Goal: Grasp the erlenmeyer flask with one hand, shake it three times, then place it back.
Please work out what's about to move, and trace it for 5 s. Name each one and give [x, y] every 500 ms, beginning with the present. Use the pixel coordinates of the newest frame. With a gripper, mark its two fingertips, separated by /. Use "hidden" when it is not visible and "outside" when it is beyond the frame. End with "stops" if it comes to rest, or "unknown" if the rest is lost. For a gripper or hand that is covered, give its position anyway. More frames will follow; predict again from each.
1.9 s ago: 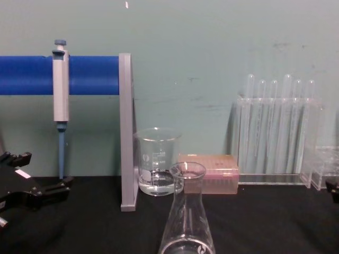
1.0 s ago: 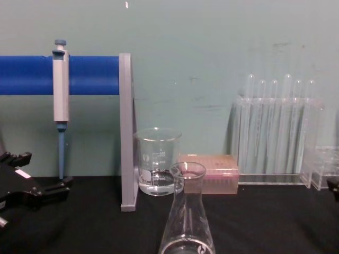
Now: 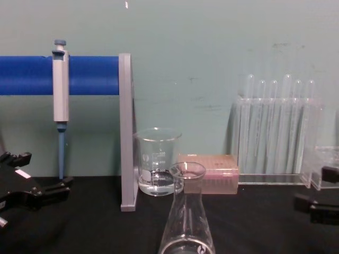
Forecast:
robot's right gripper: [294, 199]/[322, 172] [263, 195]/[286, 168] [233, 201]/[254, 171] [206, 200]/[228, 170] [190, 192]/[211, 165] [179, 190]/[201, 164] [172, 193]/[193, 166] [170, 195]/[191, 168] [170, 195]/[191, 169] [173, 190]/[187, 172] [176, 187]/[185, 175]

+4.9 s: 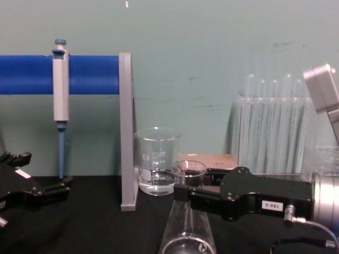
glass erlenmeyer flask: [188, 225] [188, 225] [182, 209] [197, 191] [217, 171] [237, 152] [206, 159] [162, 172] [156, 172] [214, 157] [285, 146]
robot's right gripper: [176, 187]/[185, 175] [176, 187]/[185, 175] [170, 173]/[180, 161] [183, 134]/[195, 124] [223, 97]/[238, 91] [239, 103]/[255, 98] [212, 109]/[227, 102] [148, 121]/[165, 112] [137, 125]/[154, 115] [208, 109]/[225, 101] [293, 102]/[312, 94]

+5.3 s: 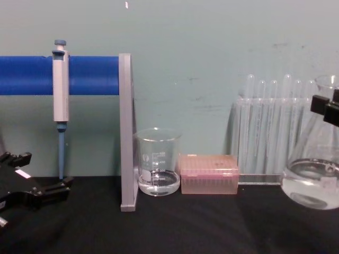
glass erlenmeyer flask: [322, 144] [290, 147] [208, 153] [173, 159] [194, 156] [254, 148] [299, 144] [296, 147] [242, 150] [194, 152] [181, 155]
robot's right gripper: [318, 102]/[337, 94] [283, 104]/[300, 97] [197, 109]/[214, 101] [151, 113]/[169, 104] [155, 111]/[172, 102] [228, 103]/[245, 95] [303, 103]/[321, 95] [295, 105]/[313, 98] [232, 105]/[248, 98] [170, 109]/[186, 100] [156, 110]/[172, 101]

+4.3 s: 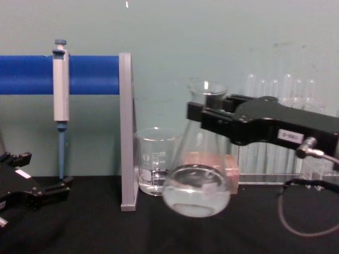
glass erlenmeyer flask: [200, 150] [186, 154] [172, 157] [168, 168] [169, 183] [171, 198] [173, 209] [175, 217] [177, 224] [178, 227] [179, 229]
robot's right gripper: [190, 107]/[206, 99] [158, 110]/[175, 101] [155, 111]/[171, 102] [154, 121]/[170, 112] [156, 143]/[171, 133] [157, 157]/[171, 147] [159, 169]/[173, 158] [160, 179]/[174, 168] [162, 185]/[176, 174] [163, 191]/[176, 180] [164, 193]/[177, 182]

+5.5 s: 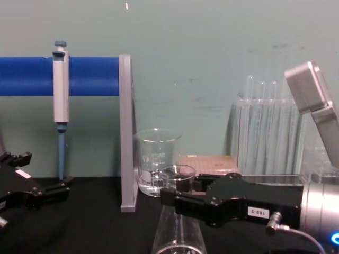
robot's right gripper: [164, 194]/[177, 183] [159, 202]/[180, 183] [156, 203]/[185, 178] [157, 203]/[185, 178] [167, 214]/[195, 188] [207, 209]/[234, 183] [249, 180]/[281, 161] [263, 172]/[301, 158] [268, 177]/[307, 166] stops

